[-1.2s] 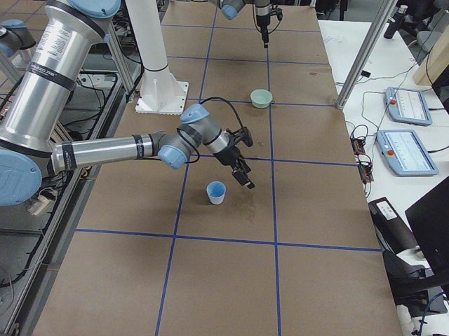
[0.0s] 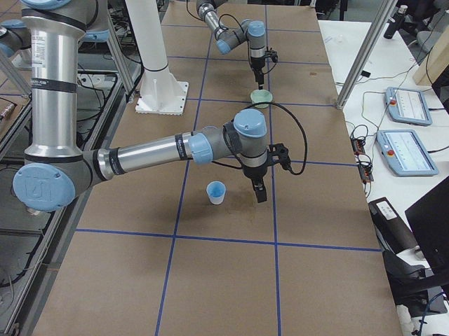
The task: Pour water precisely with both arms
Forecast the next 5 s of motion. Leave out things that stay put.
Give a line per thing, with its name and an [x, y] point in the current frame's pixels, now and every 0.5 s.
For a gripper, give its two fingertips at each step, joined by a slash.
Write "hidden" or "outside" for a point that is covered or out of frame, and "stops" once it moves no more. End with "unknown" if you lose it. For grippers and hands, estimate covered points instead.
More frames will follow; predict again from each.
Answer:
pale green bowl: [261, 99] [261, 99] [260, 99] [265, 93] [267, 79] [263, 59] [251, 44] [239, 36] [237, 31] stops
robot's left gripper: [258, 86]/[261, 93] [258, 91]/[260, 98] [257, 95]/[258, 99] [260, 96]/[260, 96] [271, 78]/[271, 78] [266, 54]/[266, 54] [249, 43]/[249, 43] [239, 35]/[239, 36] [238, 29]/[238, 29] stops

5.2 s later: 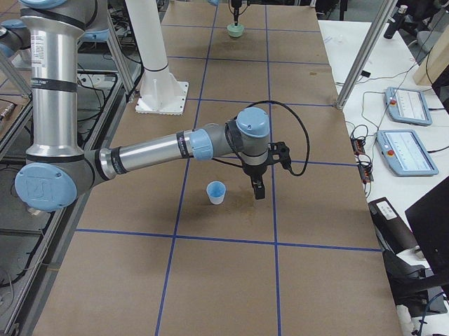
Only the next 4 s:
robot's left gripper: [238, 27]/[238, 29] [244, 22]/[243, 27] [258, 16]/[257, 23] outside/[264, 7] outside stops
robot's right gripper: [253, 176]/[258, 197] [253, 176]/[258, 198] [252, 179]/[257, 200] [249, 187]/[254, 209] [245, 197]/[249, 220] [242, 201]/[245, 225] [239, 204]/[241, 228] stops

